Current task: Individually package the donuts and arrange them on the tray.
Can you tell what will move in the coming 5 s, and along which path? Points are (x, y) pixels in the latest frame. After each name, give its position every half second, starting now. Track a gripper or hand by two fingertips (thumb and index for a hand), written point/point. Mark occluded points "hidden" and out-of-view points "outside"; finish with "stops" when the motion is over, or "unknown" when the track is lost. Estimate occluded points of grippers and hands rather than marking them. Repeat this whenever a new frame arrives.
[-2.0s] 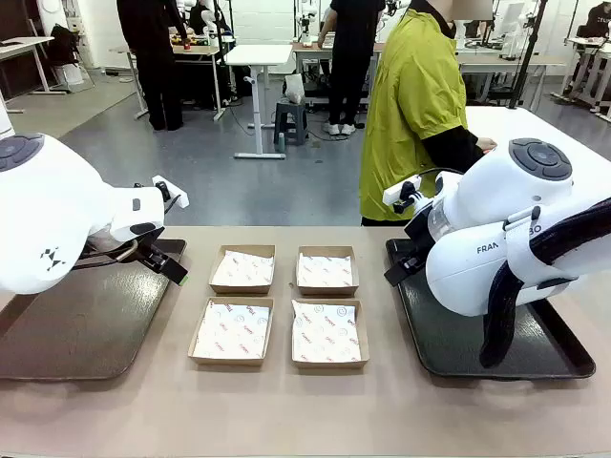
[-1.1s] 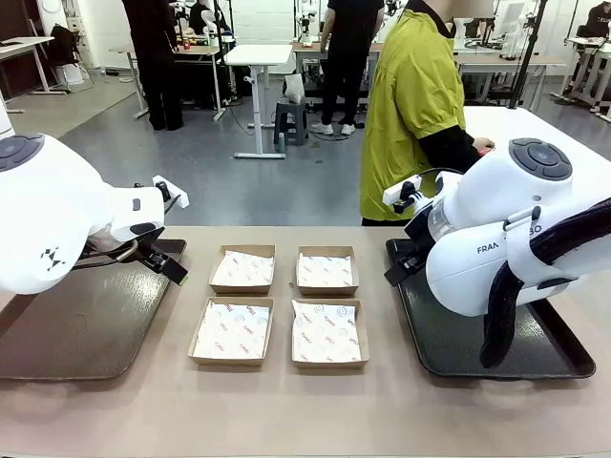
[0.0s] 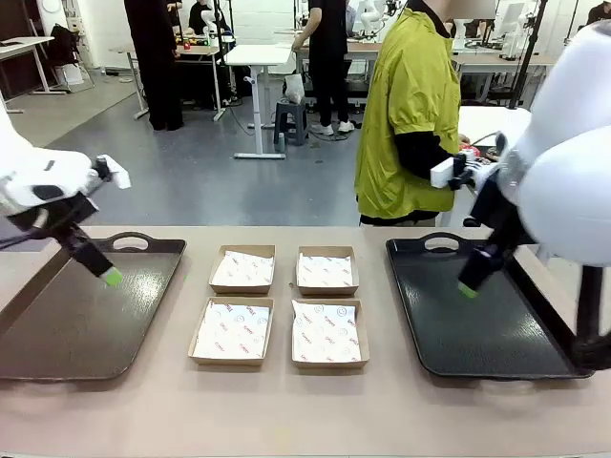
small black serving tray: (489, 156) (491, 143) (461, 146) (402, 149) (343, 150) (292, 152) (270, 165) (267, 175) stops
red glazed donut: (467, 153) (464, 130) (453, 132) (404, 136) (357, 138) (317, 141) (302, 154) (300, 161) stops
dark donut with colourful sprinkles: hidden (465, 140) (432, 139) (371, 139) (319, 135) (278, 134) (262, 145) (252, 152) (242, 156) stops
yellow iced donut: hidden (506, 145) (465, 147) (391, 148) (322, 147) (263, 147) (239, 159) (234, 169) (232, 174) (234, 176) (237, 178)
chocolate donut with nuts: hidden (504, 132) (490, 139) (428, 147) (364, 151) (305, 155) (283, 170) (287, 180) (291, 181) (293, 182) (295, 183)
hand on the left: (468, 160)/(473, 168) (488, 149)/(487, 156) (432, 150)/(427, 157) (359, 146)/(352, 152) (297, 141)/(289, 144) (248, 137)/(239, 139) (227, 147)/(219, 149) (213, 158)/(204, 159) (203, 164)/(193, 166) (205, 166)/(196, 168) (208, 168)/(198, 170)
hand on the right: (465, 140)/(470, 142) (471, 121)/(478, 121) (478, 131)/(487, 129) (435, 140)/(445, 141) (388, 147)/(397, 150) (344, 155)/(352, 159) (328, 172)/(337, 176) (335, 177)/(344, 182) stops
robot's left gripper: (123, 282)/(100, 258) (92, 272)/(70, 246) (95, 278)/(74, 258) (66, 249)/(56, 269) (4, 231)/outside outside outside stops
robot's right gripper: (492, 258)/(458, 288) (532, 271)/(497, 303) (528, 278)/(492, 302) (566, 291)/(545, 266) outside outside outside outside stops

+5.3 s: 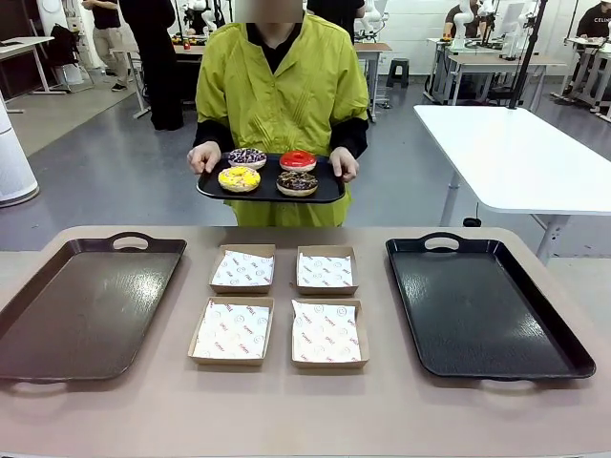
small black serving tray: (271, 177) (283, 172) (289, 168) stops
red glazed donut: (298, 161) (308, 156) (313, 152) stops
dark donut with colourful sprinkles: (247, 158) (259, 153) (264, 149) stops
yellow iced donut: (239, 179) (251, 172) (258, 167) stops
chocolate donut with nuts: (297, 183) (308, 176) (313, 171) stops
hand on the left: (209, 169)/(200, 171) (221, 164)/(212, 165) (228, 160)/(218, 161) stops
hand on the right: (338, 175)/(347, 178) (348, 169)/(356, 175) (353, 164)/(361, 171) (353, 163)/(362, 168) (353, 161)/(362, 166) (353, 160)/(362, 166) (353, 161)/(362, 167) (353, 161)/(362, 167) outside outside outside
robot's right gripper: outside outside (557, 222)/(533, 182) (480, 226)/(437, 207) (445, 243)/(399, 236) (446, 239)/(401, 231) (444, 242)/(399, 234) (405, 249)/(362, 244) (380, 260)/(341, 259) (365, 269)/(346, 268) (358, 271)/(354, 271)

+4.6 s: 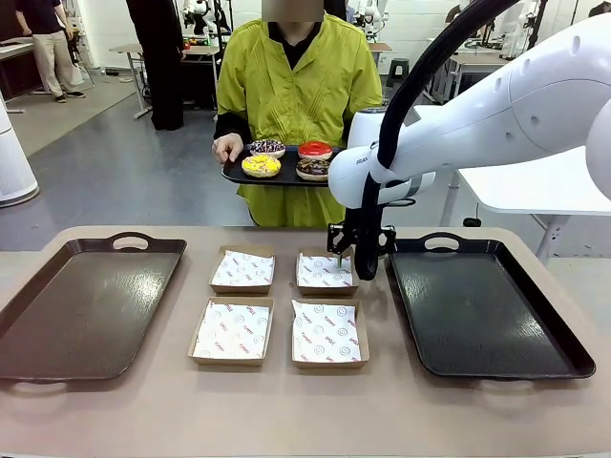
small black serving tray: (291, 166) (291, 164) (290, 163) (290, 161) (291, 162) (291, 167) (292, 173) (294, 179) stops
red glazed donut: (315, 151) (314, 149) (313, 148) (313, 146) (314, 147) (313, 151) (312, 154) (311, 145) (307, 129) (315, 158) (323, 187)
dark donut with colourful sprinkles: (267, 149) (267, 147) (266, 146) (265, 144) (265, 145) (265, 151) (265, 157) (267, 162) stops
yellow iced donut: (261, 166) (260, 164) (260, 162) (260, 161) (261, 163) (260, 169) (261, 176) (263, 183) (265, 184) stops
paper-lined cardboard box: (327, 270) (329, 270) (331, 270) (327, 263) (328, 223) (330, 194) stops
hand on the left: (232, 159)/(223, 161) (232, 158)/(223, 160) (231, 156)/(222, 159) (232, 154)/(221, 157) (233, 149)/(220, 157) (270, 146)/(277, 148) (299, 157)/(326, 154) (298, 151)/(326, 148) (287, 133)/(320, 127) (278, 143)/(311, 136) (270, 153)/(302, 146)
robot's right gripper: (362, 270)/(350, 270) (357, 271)/(356, 271) (358, 269)/(357, 269) (353, 264)/(353, 264) (360, 211)/(359, 211) (362, 183)/(361, 183) stops

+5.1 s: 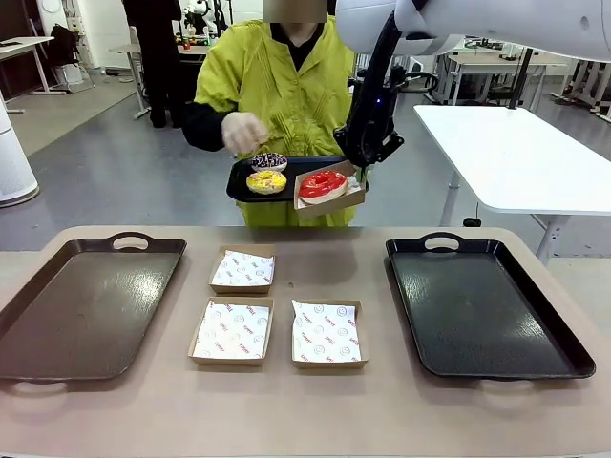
small black serving tray: (297, 178) (281, 177) (279, 174) (285, 172) (292, 172) (299, 172) stops
red glazed donut: (323, 187) (362, 182) (444, 205) (447, 228) (447, 231) (447, 230) (447, 230) (441, 233) (430, 243) (426, 253) (424, 260)
dark donut with colourful sprinkles: (269, 162) (255, 161) (250, 159) (256, 158) (264, 157) (271, 155) stops
yellow iced donut: (266, 181) (250, 178) (248, 177) (254, 174) (261, 173) (268, 173) stops
chocolate donut with nuts: hidden (306, 179) (305, 176) (310, 173) (317, 174) (323, 175) stops
paper-lined cardboard box: (329, 189) (370, 183) (457, 206) (460, 229) (459, 232) (459, 231) (459, 231) (453, 235) (440, 245) (436, 255) (434, 261)
hand on the left: (255, 146)/(264, 139) (220, 167)/(212, 172) (215, 167)/(208, 171) (221, 165)/(213, 170) (229, 162)/(222, 167) (237, 157)/(230, 163) (240, 155)/(233, 161) (240, 156)/(233, 161) stops
hand on the right: outside (344, 167)/(351, 171) (339, 168)/(347, 173) (344, 167)/(353, 171) (351, 168)/(361, 172) (357, 169)/(367, 172) (359, 168)/(369, 172) stops
robot's left gripper: outside outside (86, 149)/(56, 179) (169, 180)/(129, 191) (213, 222)/(174, 225) (235, 240)/(199, 240) (235, 240)/(199, 239) (236, 240)/(199, 239) (233, 256)/(195, 255) (232, 261)/(194, 261) (229, 267)/(207, 267)
robot's right gripper: (361, 182)/(360, 182) (399, 175)/(398, 175) (481, 196)/(481, 196) (486, 226)/(485, 226) (485, 226)/(485, 226) (485, 226)/(485, 225) (485, 226)/(485, 226) (485, 226)/(484, 226) (465, 239)/(465, 239) (462, 251)/(461, 251) (468, 256)/(449, 253)

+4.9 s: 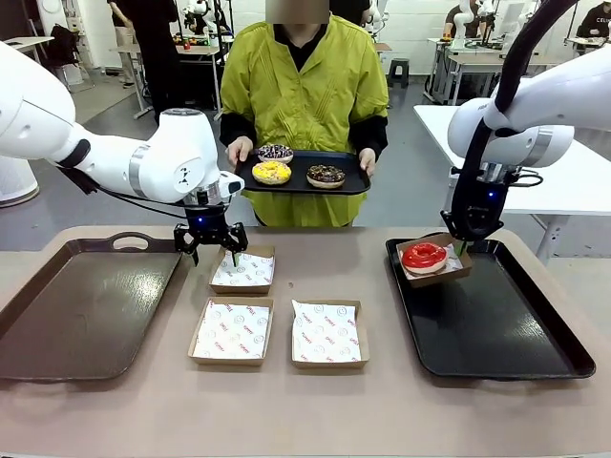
dark donut with colourful sprinkles: (275, 154) (275, 154) (276, 153) (275, 150) (275, 147) (275, 150) (275, 156) (267, 137) (266, 163) (257, 178) (249, 193)
paper-lined cardboard box: (243, 269) (243, 269) (243, 269) (242, 253) (240, 238) (239, 198) stops
hand on the left: (243, 159)/(234, 164) (243, 159)/(235, 163) (244, 158)/(236, 163) (244, 155)/(235, 159) (244, 151)/(235, 156) (282, 133)/(269, 143) (264, 162)/(290, 158) (252, 144)/(284, 137) (243, 165)/(280, 154) (237, 159)/(255, 156) (231, 152)/(231, 158)
robot's left gripper: (232, 266)/(201, 266) (222, 266)/(216, 266) (222, 266)/(215, 266) (218, 262)/(218, 262) (213, 228)/(213, 228) (212, 191)/(211, 191) stops
robot's right gripper: (462, 256)/(455, 255) (476, 253)/(443, 249) (477, 252)/(441, 247) (479, 248)/(441, 241) (522, 229)/(496, 204) (606, 232)/(606, 193) (600, 254)/(606, 213) (602, 250)/(608, 209) stops

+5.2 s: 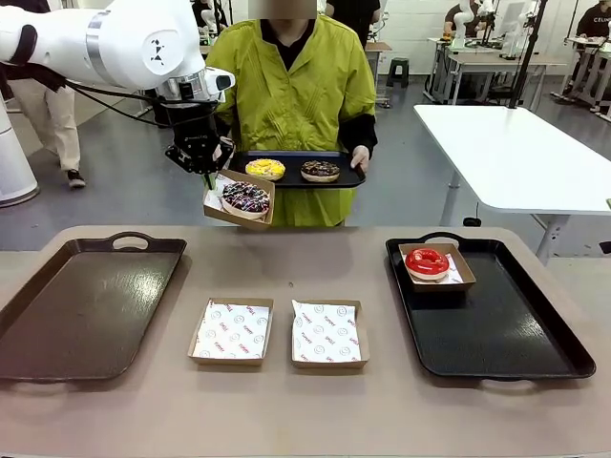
dark donut with colourful sprinkles: (245, 199) (234, 195) (178, 181) (127, 194) (130, 200) (133, 207) (132, 216) (121, 236) (121, 245) (126, 252) (130, 260)
paper-lined cardboard box: (239, 199) (228, 195) (171, 178) (119, 191) (122, 198) (125, 204) (125, 213) (115, 232) (115, 241) (118, 249) (123, 257)
hand on the left: (229, 150)/(221, 158) (220, 154)/(212, 160) (222, 158)/(214, 162) (227, 158)/(220, 164) (233, 158)/(225, 163) (239, 157)/(231, 163) stops
hand on the right: (352, 166)/(363, 172) (341, 166)/(352, 171) (343, 164)/(353, 169) (348, 164)/(359, 169) (354, 165)/(364, 170) (360, 166)/(370, 172) stops
robot's left gripper: (212, 188)/(211, 188) (209, 186)/(209, 186) (138, 160)/(138, 160) (91, 183)/(90, 183) (103, 195)/(102, 195) (103, 196)/(102, 196) (102, 195)/(101, 195) (86, 215)/(86, 215) (92, 235)/(91, 235) (95, 240)/(95, 240) (102, 248)/(101, 248)
robot's right gripper: (602, 250)/(608, 209) (599, 249)/(603, 209) (543, 241)/(520, 212) (467, 265)/(429, 250) (451, 281)/(412, 269) (450, 281)/(411, 269) (436, 282)/(397, 272) (405, 305)/(359, 304) (402, 319)/(356, 318) (399, 320)/(353, 319) (389, 324)/(343, 322)

